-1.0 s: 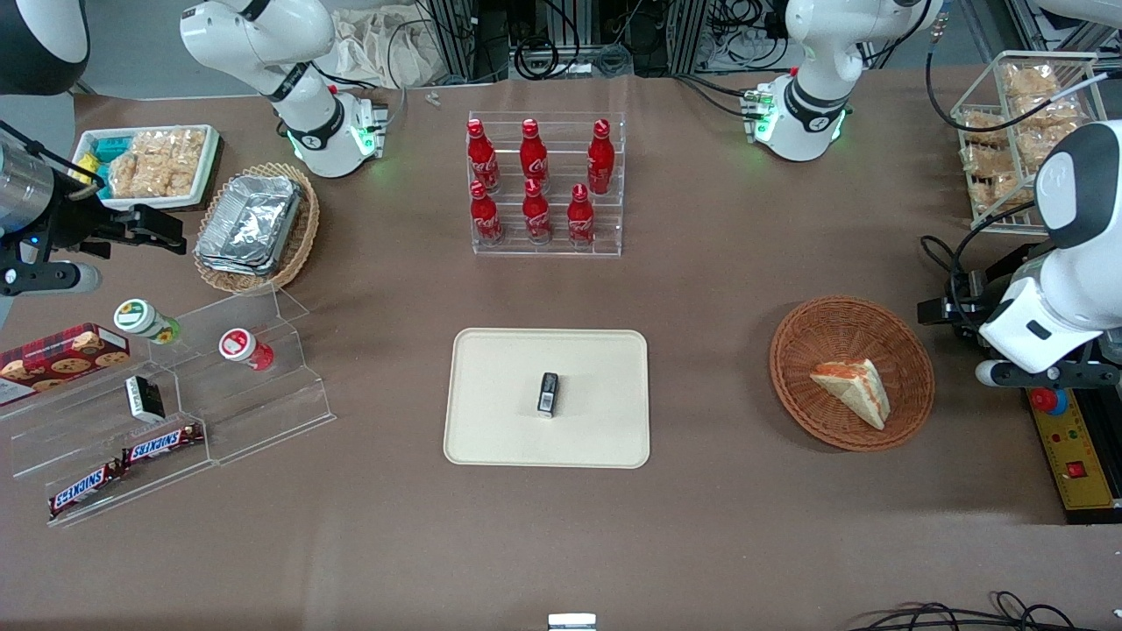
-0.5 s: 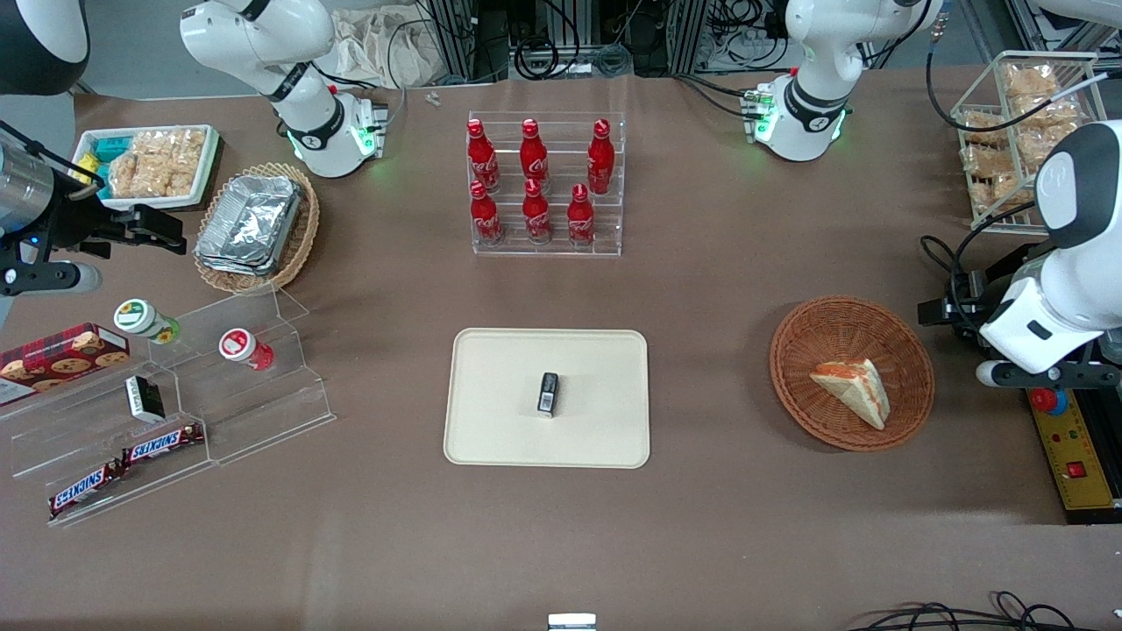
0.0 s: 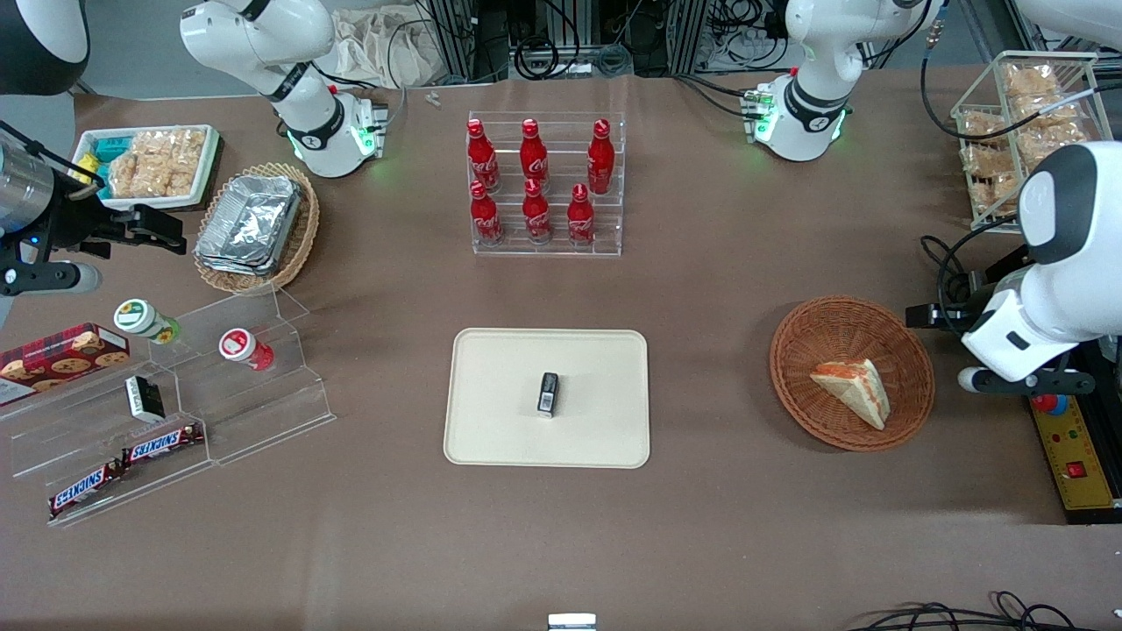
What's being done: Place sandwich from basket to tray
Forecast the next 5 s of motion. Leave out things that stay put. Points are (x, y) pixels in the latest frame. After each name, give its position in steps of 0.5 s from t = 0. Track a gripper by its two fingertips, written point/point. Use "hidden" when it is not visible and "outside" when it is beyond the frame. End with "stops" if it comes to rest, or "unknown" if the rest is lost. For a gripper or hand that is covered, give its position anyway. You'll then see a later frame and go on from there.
triangular sandwich: (854, 389) (854, 389) (854, 389) (854, 389) (854, 389) (854, 389) (854, 389) (854, 389) (845, 378) (830, 360) (814, 342)
gripper: (914, 331)/(979, 331) (884, 341)/(942, 340) (879, 344)/(938, 341) (856, 349)/(910, 340) (845, 372)/(893, 357) (852, 388)/(892, 364) (853, 401)/(885, 371) (851, 404)/(880, 373) (858, 396)/(870, 382) (855, 379)/(862, 372) (813, 335)/(821, 331)

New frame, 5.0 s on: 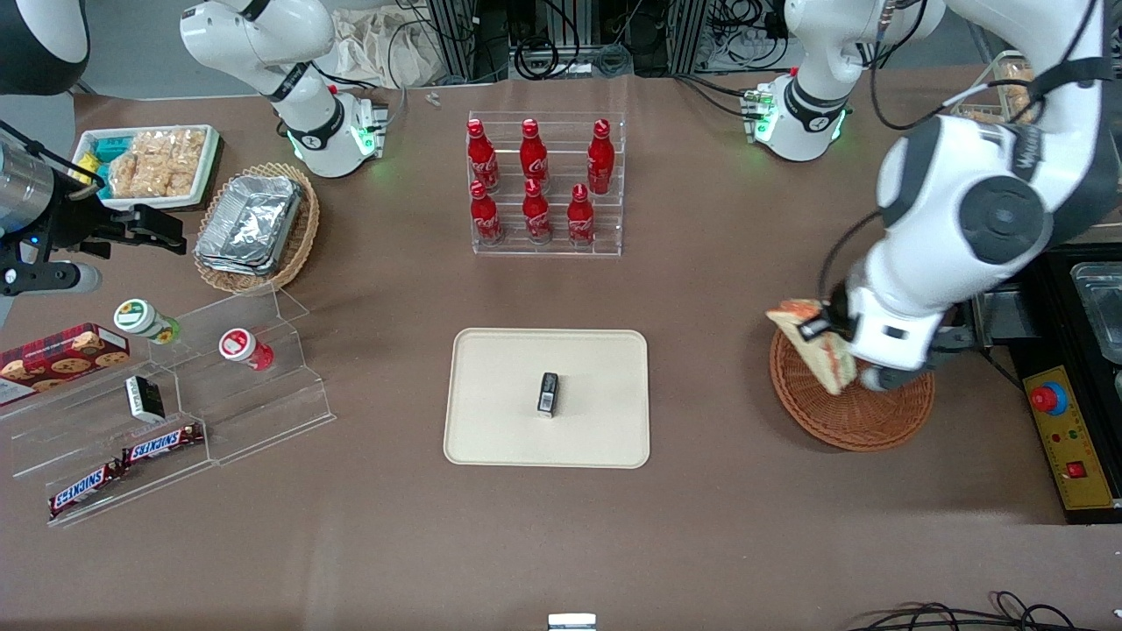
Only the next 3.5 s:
triangular sandwich: (815, 342) (733, 361) (651, 379) (617, 387) stops
gripper: (815, 336)/(823, 332) (692, 308)/(702, 308) (626, 354)/(635, 356) (613, 381)/(621, 383) (619, 382)/(627, 384) (617, 372)/(652, 375) (656, 342)/(708, 346) (734, 309)/(791, 319)

